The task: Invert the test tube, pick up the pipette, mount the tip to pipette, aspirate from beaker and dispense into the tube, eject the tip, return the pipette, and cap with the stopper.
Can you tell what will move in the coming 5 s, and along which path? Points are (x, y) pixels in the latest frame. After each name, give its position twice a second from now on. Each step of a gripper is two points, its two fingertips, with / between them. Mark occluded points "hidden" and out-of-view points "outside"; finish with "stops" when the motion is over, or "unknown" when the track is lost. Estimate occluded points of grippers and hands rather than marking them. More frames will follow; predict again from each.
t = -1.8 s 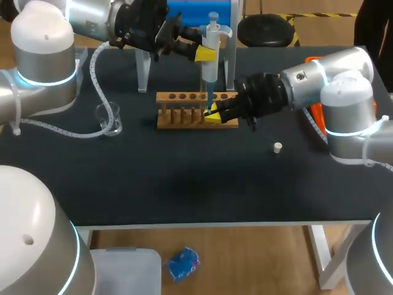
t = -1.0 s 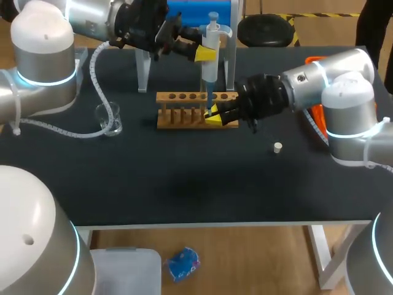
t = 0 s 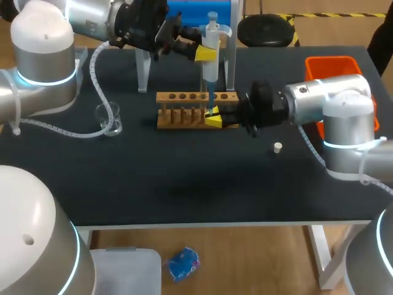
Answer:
white and blue pipette: (211, 55) (211, 55) (211, 54) (211, 53) (211, 53) (211, 55) (211, 55) (201, 54) (174, 51) (148, 48) (135, 46)
blue pipette tip: (211, 117) (211, 117) (212, 116) (212, 115) (211, 115) (210, 116) (210, 116) (200, 115) (175, 111) (152, 108) (142, 106)
robot's left gripper: (220, 45)/(217, 52) (220, 45)/(217, 53) (220, 45)/(217, 52) (220, 44)/(217, 51) (220, 43)/(217, 50) (220, 46)/(217, 53) (220, 46)/(217, 53) (220, 46)/(217, 53) (190, 42)/(187, 49) (149, 37)/(146, 43) (143, 37)/(141, 44)
robot's right gripper: (203, 120)/(202, 119) (203, 121)/(202, 120) (204, 120)/(203, 118) (204, 118)/(203, 117) (204, 117)/(203, 115) (206, 121)/(202, 107) (219, 132)/(212, 105) (225, 136)/(218, 109) stops

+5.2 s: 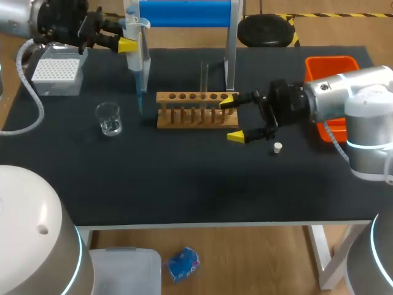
white and blue pipette: (134, 46) (107, 42) (102, 44) (102, 44) (101, 43) (99, 45) (99, 45) (99, 45) (99, 45) (100, 48) (101, 50)
blue pipette tip: (141, 106) (115, 98) (110, 97) (110, 97) (109, 96) (107, 96) (106, 96) (106, 96) (106, 96) (107, 98) (108, 100)
robot's left gripper: (140, 37)/(138, 43) (112, 32)/(110, 39) (108, 34)/(106, 41) (108, 34)/(106, 41) (107, 33)/(105, 40) (104, 36)/(102, 43) (105, 36)/(103, 42) (105, 36)/(103, 42) (105, 36)/(103, 42) (105, 39)/(103, 45) (107, 41)/(105, 47)
robot's right gripper: (225, 136)/(218, 109) (215, 135)/(210, 108) (182, 138)/(181, 113) (161, 137)/(161, 113) (157, 138)/(158, 114) (149, 138)/(152, 115) (137, 140)/(142, 118) (122, 135)/(127, 113) (121, 132)/(125, 110) stops

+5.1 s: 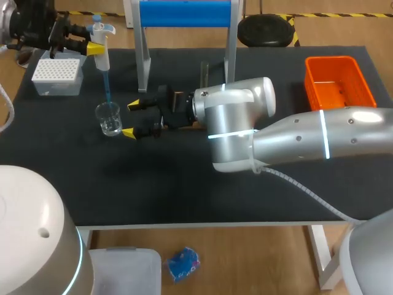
white and blue pipette: (101, 50) (102, 55) (102, 61) (103, 69) (103, 73) stops
blue pipette tip: (109, 100) (109, 102) (109, 105) (110, 111) (110, 114) stops
robot's left gripper: (107, 41)/(105, 47) (110, 43)/(108, 50) (107, 51)/(106, 58) (107, 60)/(106, 67) (107, 64)/(106, 70) stops
robot's right gripper: (121, 132)/(126, 110) (121, 132)/(126, 110) (121, 132)/(126, 110) (121, 132)/(126, 110) (121, 132)/(126, 110) (121, 132)/(126, 110) (121, 132)/(126, 110) (115, 107)/(121, 86) (117, 80)/(122, 58) (110, 60)/(115, 40) (106, 44)/(107, 35)

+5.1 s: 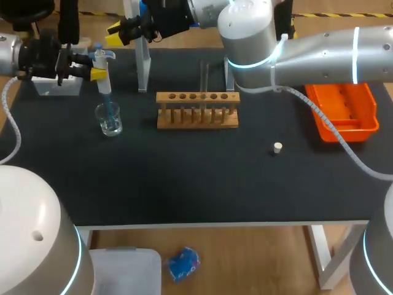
robot's right gripper: (104, 41)/(105, 35) (92, 36)/(92, 36) (90, 40)/(90, 40) (91, 42)/(91, 42) (93, 44)/(93, 44) (93, 45)/(93, 45) (92, 48)/(92, 48) (92, 51)/(92, 51) (93, 58)/(93, 58) (90, 53)/(90, 53) (92, 45)/(92, 45)

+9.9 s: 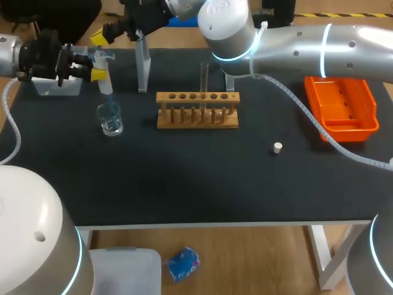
white and blue pipette: (103, 76) (103, 76) (103, 76) (103, 69) (99, 53) (97, 44) (99, 43) (104, 41) (107, 39) (109, 38) (111, 37)
blue pipette tip: (113, 116) (114, 116) (114, 116) (112, 110) (108, 100) (106, 95) (107, 94) (109, 92) (111, 92) stops
robot's left gripper: (108, 66)/(107, 72) (108, 66)/(107, 72) (108, 66)/(107, 72) (108, 62)/(107, 68) (102, 41)/(101, 48) (103, 33)/(102, 40) (103, 34)/(102, 41) (110, 29)/(109, 36) (113, 31)/(112, 38) (116, 28)/(115, 35) (117, 28)/(116, 35)
robot's right gripper: (91, 42)/(91, 42) (102, 37)/(102, 37) (127, 50)/(128, 41) (143, 74)/(145, 53) (143, 74)/(145, 53) (143, 75)/(145, 53) (143, 75)/(145, 53) (161, 69)/(164, 46) (198, 69)/(200, 44) (225, 73)/(231, 50) (224, 75)/(230, 51)

